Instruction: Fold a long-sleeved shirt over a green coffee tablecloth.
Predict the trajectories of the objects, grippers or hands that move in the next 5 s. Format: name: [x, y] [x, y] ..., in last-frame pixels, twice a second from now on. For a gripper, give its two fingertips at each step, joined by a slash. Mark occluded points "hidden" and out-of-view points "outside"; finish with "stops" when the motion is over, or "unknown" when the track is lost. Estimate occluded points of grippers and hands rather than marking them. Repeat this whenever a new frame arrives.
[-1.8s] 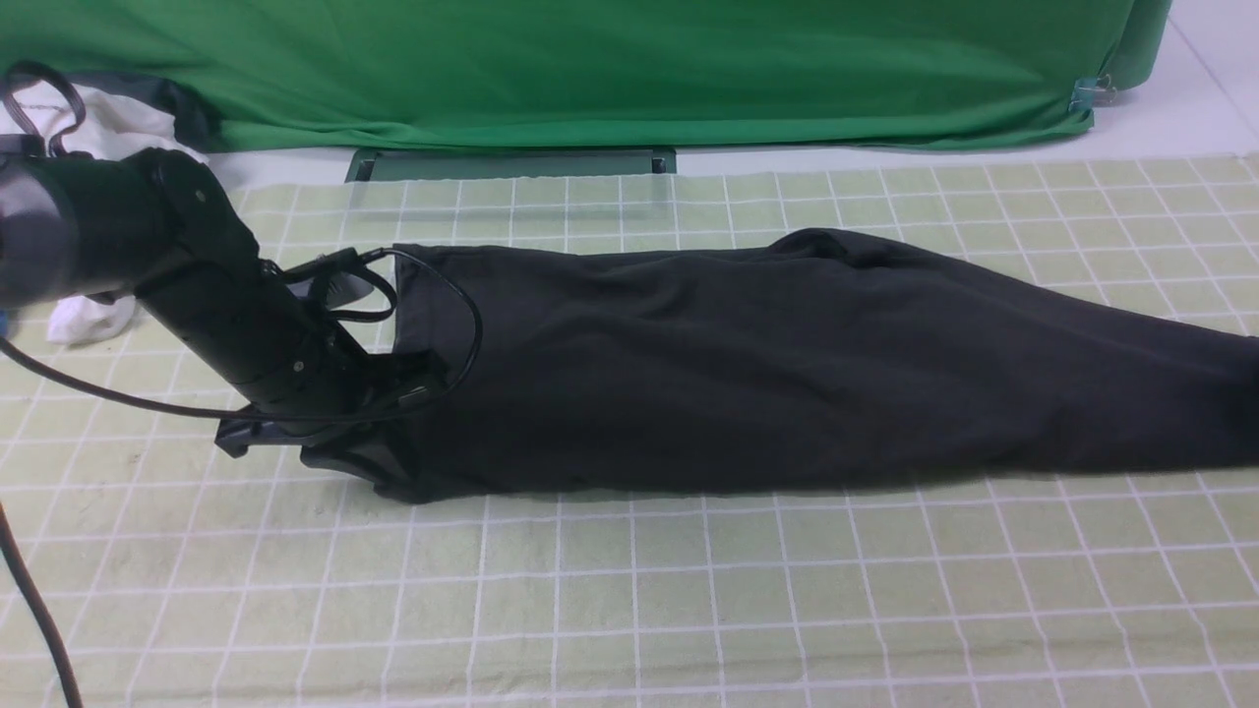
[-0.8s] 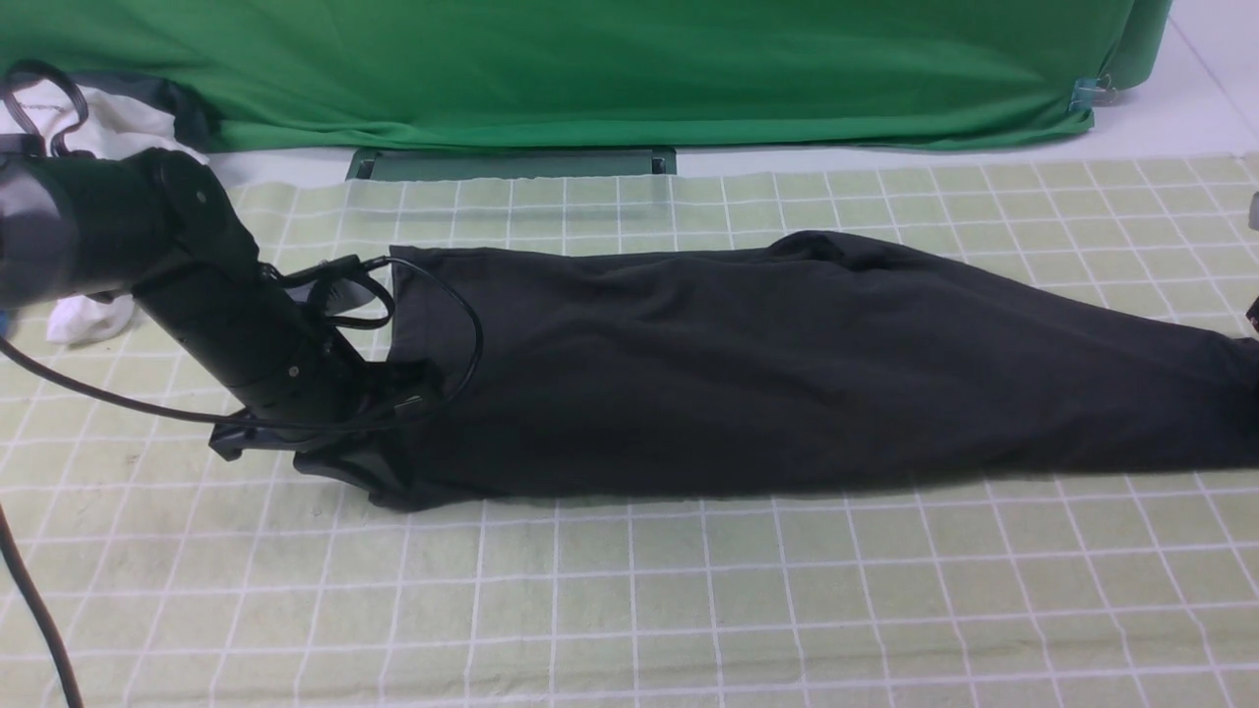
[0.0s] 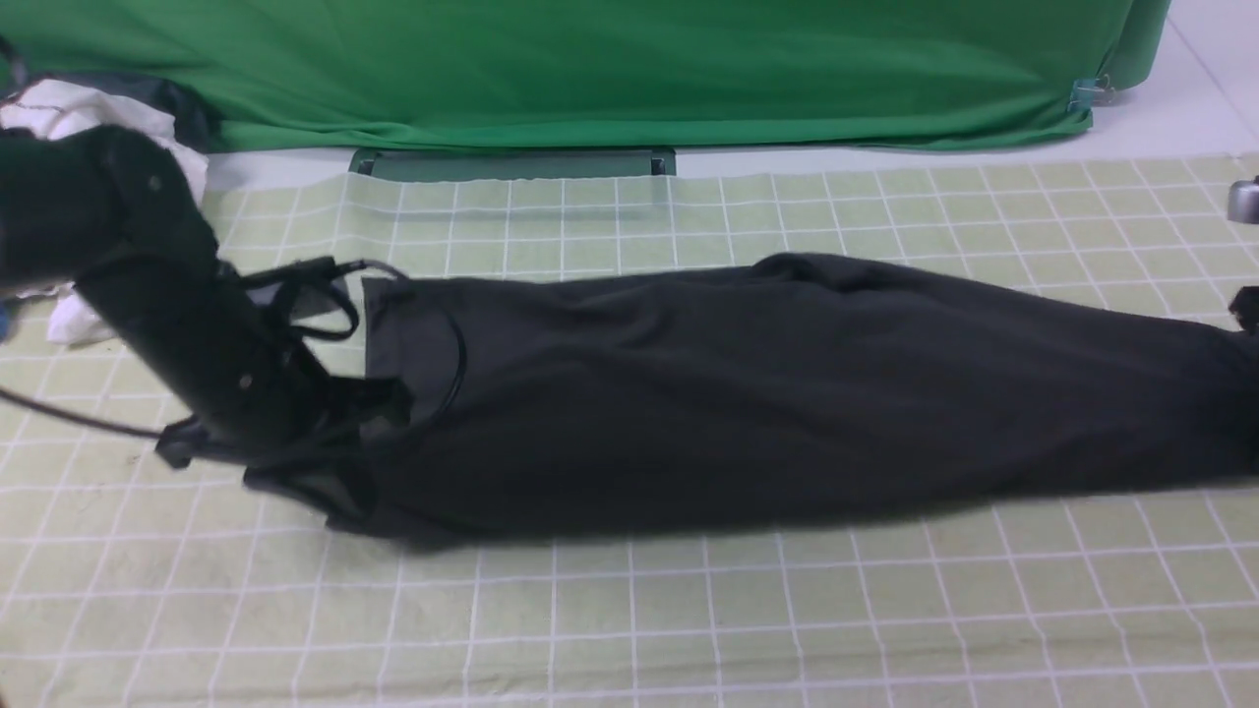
dark long-sleeved shirt: [777, 403] [757, 511] [748, 513] [748, 513] [757, 508] [765, 502] [703, 506] [678, 508] [652, 510] [632, 511] [632, 511]
robot's left gripper: [353, 510]/[357, 509] [304, 661]/[314, 660] [350, 421]/[396, 409] [549, 433]/[550, 433] [549, 317]/[550, 316] [370, 186]/[372, 185] [299, 214]/[301, 214] [303, 207]/[304, 207] [305, 220]/[307, 219] [375, 349]/[376, 349] [425, 402]/[427, 401]
robot's right gripper: outside outside outside outside outside outside [851, 285]/[857, 285] [438, 404]/[463, 403] [552, 423]/[600, 406] [1060, 334]/[1061, 333] outside

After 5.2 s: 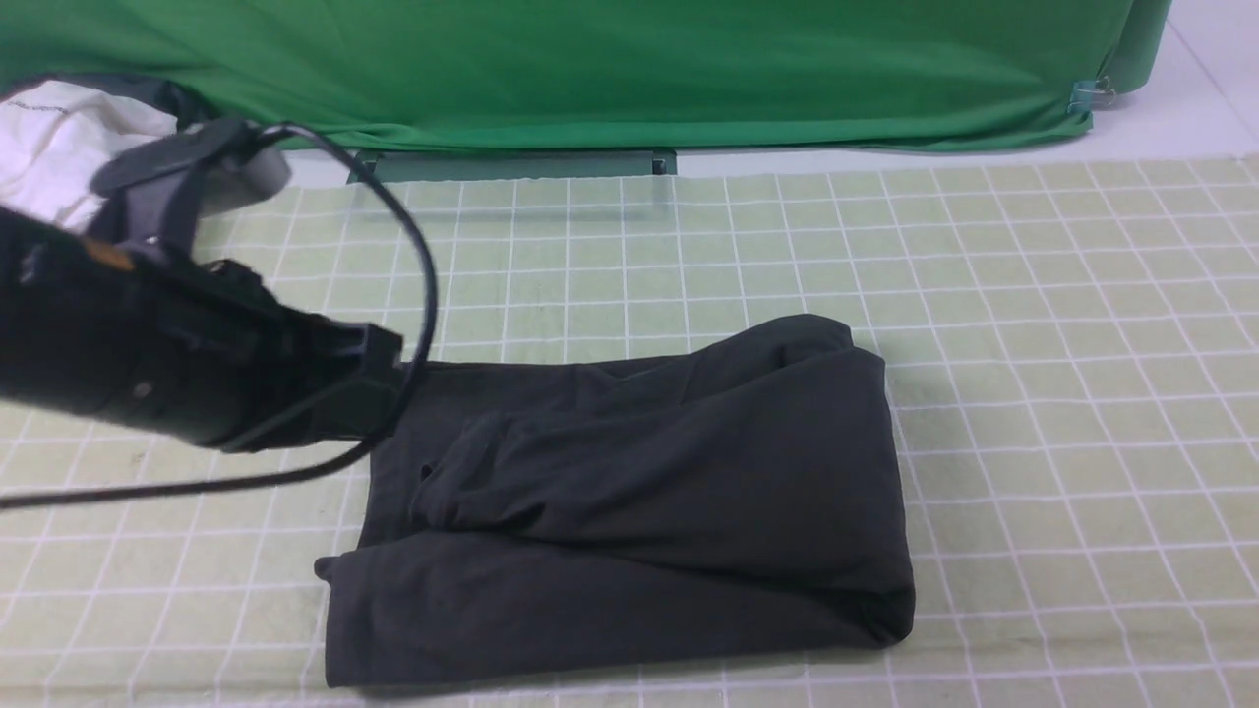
robot's left gripper: [379, 413]/[381, 412] [335, 411]/[337, 411] [334, 411]/[336, 411] [332, 391]/[335, 391] [331, 382]/[333, 382] [332, 400]/[335, 400] [328, 424]/[330, 424] [327, 461]/[330, 461] [286, 451]/[288, 452] [65, 469]/[68, 471] outside

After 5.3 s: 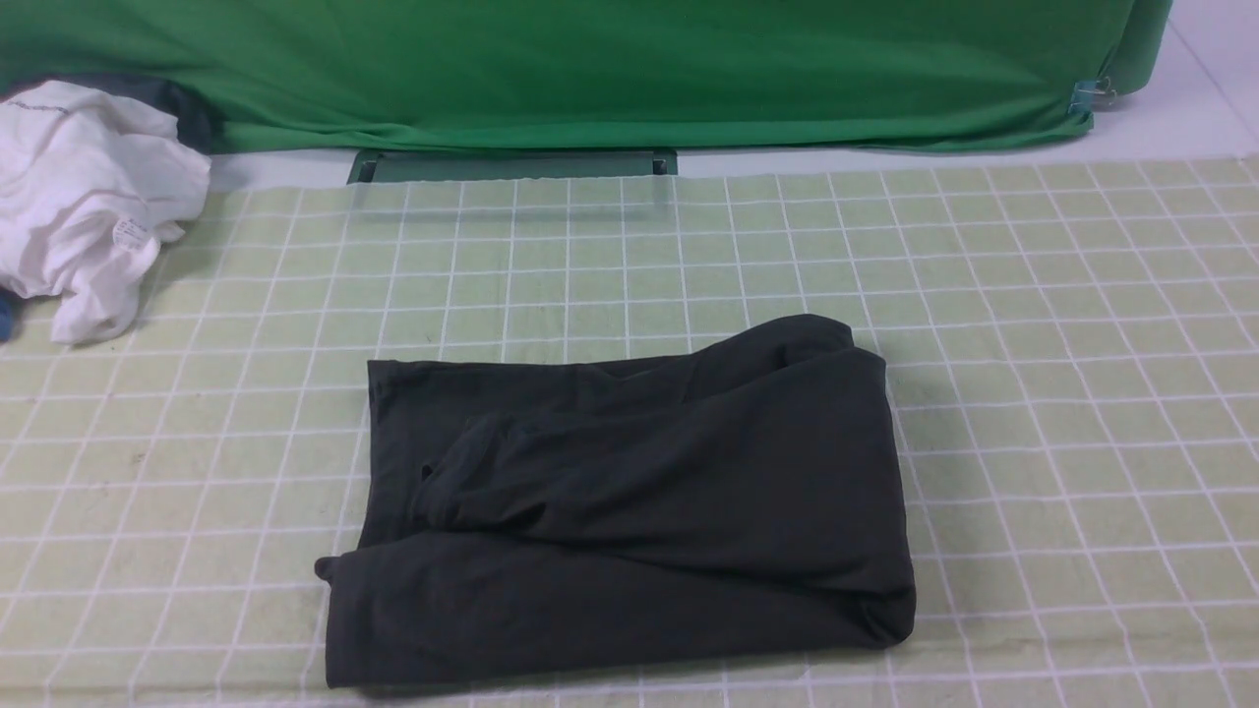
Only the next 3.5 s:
robot's left gripper: outside outside [43, 561]/[47, 562] [32, 601]/[36, 601] [36, 602]/[40, 602] [21, 603]/[25, 603] stops

